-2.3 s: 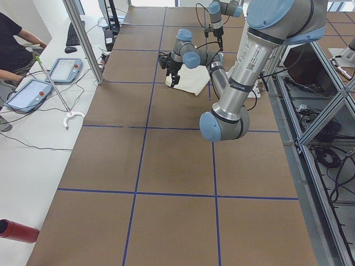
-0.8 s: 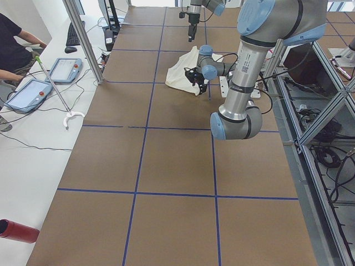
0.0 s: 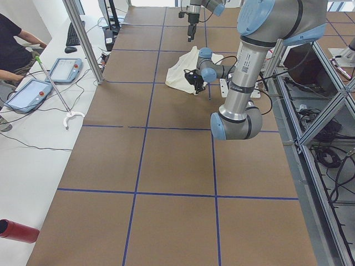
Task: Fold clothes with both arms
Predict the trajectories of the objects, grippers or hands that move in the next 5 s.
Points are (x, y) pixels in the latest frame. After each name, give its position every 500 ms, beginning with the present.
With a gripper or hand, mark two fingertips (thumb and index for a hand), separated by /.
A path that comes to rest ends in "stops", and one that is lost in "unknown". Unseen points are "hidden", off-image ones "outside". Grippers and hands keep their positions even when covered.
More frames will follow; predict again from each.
cream cloth garment: (192, 73) (189, 74) (182, 77) (174, 80) (167, 83) stops
hand on the right: (42, 48)/(45, 49) (42, 48)/(45, 49) (42, 48)/(45, 49) (42, 48)/(45, 49) (42, 48)/(45, 49) (42, 48)/(45, 49) (42, 48)/(45, 49) (42, 48)/(45, 49) (31, 49)/(34, 51) (15, 51)/(16, 55) (1, 52)/(1, 58)
robot's left gripper: (197, 94)/(195, 92) (186, 93)/(186, 92) (161, 95)/(161, 95) (140, 93)/(139, 93) (133, 92)/(133, 92) (132, 92)/(132, 92) (130, 93)/(129, 88) (130, 93)/(129, 83) (151, 85)/(150, 74) (174, 75)/(173, 63) (178, 75)/(177, 64)
robot's right gripper: (189, 42)/(192, 40) (189, 42)/(192, 40) (189, 42)/(192, 40) (189, 42)/(192, 40) (189, 42)/(192, 40) (189, 42)/(192, 40) (189, 42)/(192, 40) (188, 47)/(191, 45) (188, 57)/(190, 53) (187, 69)/(187, 63) (190, 75)/(189, 67)

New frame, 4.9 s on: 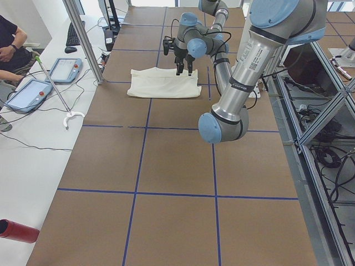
hand on the left: (24, 78)/(26, 81) (24, 78)/(26, 81) (24, 78)/(26, 81) (24, 78)/(26, 81) (24, 78)/(26, 81) (24, 78)/(26, 81) (25, 77)/(26, 80) (27, 72)/(29, 75) (33, 63)/(34, 66) (39, 55)/(40, 58) outside
hand on the right: (1, 52)/(1, 58) (1, 52)/(2, 59) (1, 52)/(2, 59) (1, 52)/(2, 58) (1, 52)/(2, 58) (1, 52)/(1, 58) (1, 52)/(1, 59) (5, 54)/(4, 61) (22, 52)/(21, 57) (39, 50)/(38, 54) (46, 42)/(47, 45)
robot's left gripper: (177, 75)/(176, 64) (180, 76)/(178, 65) (182, 76)/(180, 65) (182, 76)/(180, 65) (182, 76)/(180, 65) (183, 75)/(181, 64) (185, 76)/(183, 65) stops

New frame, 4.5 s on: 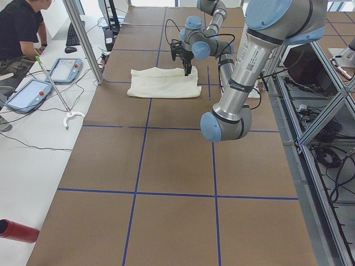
hand on the right: (40, 50)/(39, 54) (46, 42)/(47, 45) outside outside outside outside outside outside outside outside outside
robot's right gripper: (186, 73)/(185, 65) (186, 74)/(184, 65) (185, 73)/(184, 64) (182, 69)/(181, 60) (179, 62)/(178, 53) (173, 68)/(171, 60) (168, 74)/(165, 67) (169, 76)/(167, 72) (171, 77)/(169, 73) (170, 75)/(169, 74) (168, 73)/(168, 73)

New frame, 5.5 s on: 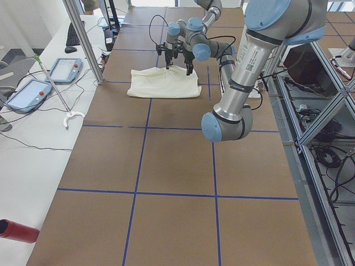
hand on the left: outside outside outside outside outside outside outside (13, 4)/(16, 7) (19, 18)/(19, 23) (18, 40)/(17, 46) (17, 63)/(15, 68)
robot's left gripper: (188, 75)/(186, 64) (187, 75)/(186, 64) (187, 75)/(186, 64) (194, 81)/(190, 70) (194, 90)/(189, 81) (198, 94)/(194, 86) (199, 94)/(196, 89) (198, 91)/(197, 91) (198, 90)/(198, 90) (200, 87)/(200, 87) (200, 87)/(200, 86)
robot's right gripper: (167, 68)/(167, 68) (172, 62)/(172, 61) (170, 63)/(168, 56) (169, 59)/(167, 53) (171, 56)/(170, 51) (171, 56)/(170, 51) (171, 56)/(170, 51) (171, 56)/(170, 51) (175, 59)/(175, 54) (184, 66)/(188, 60) (192, 70)/(197, 64)

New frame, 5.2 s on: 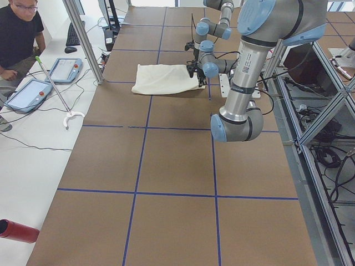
cream cloth garment: (167, 79) (167, 79) (167, 79) (167, 79) (167, 79) (167, 79) (167, 79) (171, 80) (178, 80) (185, 81) (183, 83)
hand on the left: (17, 73)/(14, 78) outside outside outside outside outside (14, 38)/(18, 34) (17, 41)/(21, 38) (22, 47)/(26, 46) (28, 54)/(31, 54) (30, 54)/(33, 55)
hand on the right: (38, 53)/(39, 56) (38, 54)/(39, 57) (37, 55)/(39, 57) (37, 55)/(39, 58) (37, 55)/(39, 58) (33, 51)/(36, 54) (25, 42)/(29, 46) (23, 39)/(26, 44) (24, 42)/(28, 48) (26, 46)/(29, 52) (23, 48)/(27, 52)
robot's left gripper: (200, 87)/(200, 86) (200, 87)/(200, 86) (200, 87)/(200, 86) (200, 87)/(200, 87) (200, 87)/(200, 87) (200, 87)/(200, 87) (200, 87)/(200, 87) (200, 87)/(200, 86) (207, 81)/(207, 81) (223, 74)/(222, 73) (205, 74)/(204, 74)
robot's right gripper: (194, 71)/(199, 65) (195, 72)/(200, 66) (196, 73)/(201, 66) (196, 73)/(201, 67) (196, 74)/(201, 68) (197, 74)/(201, 69) (197, 73)/(199, 71) (197, 71)/(197, 71) (201, 67)/(202, 66) (212, 59)/(213, 59) (198, 62)/(198, 62)

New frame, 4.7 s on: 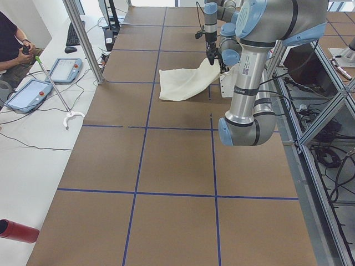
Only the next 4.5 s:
cream cloth garment: (187, 81) (181, 83) (175, 85) (171, 86) (170, 85) (169, 85) (169, 85) (171, 85) (172, 85) (174, 84)
hand on the left: (29, 55)/(32, 56) (30, 54)/(34, 55) (28, 58)/(32, 61) (28, 61)/(31, 64) stops
hand on the right: (27, 47)/(30, 53) (22, 49)/(26, 52) (15, 34)/(15, 38) (10, 22)/(6, 25) (6, 16)/(3, 16) outside outside outside outside (8, 11)/(3, 8)
robot's left gripper: (221, 73)/(221, 73) (194, 77)/(194, 76) (168, 84)/(168, 84) (152, 93)/(151, 87) (156, 92)/(154, 80) (170, 94)/(167, 81) (177, 92)/(174, 80) (187, 91)/(184, 78) (196, 94)/(194, 82) (197, 96)/(195, 83)
robot's right gripper: (211, 60)/(211, 60) (190, 63)/(190, 63) (166, 68)/(166, 68) (153, 69)/(155, 66) (146, 60)/(150, 55) (142, 53)/(146, 48) (141, 50)/(145, 46) stops

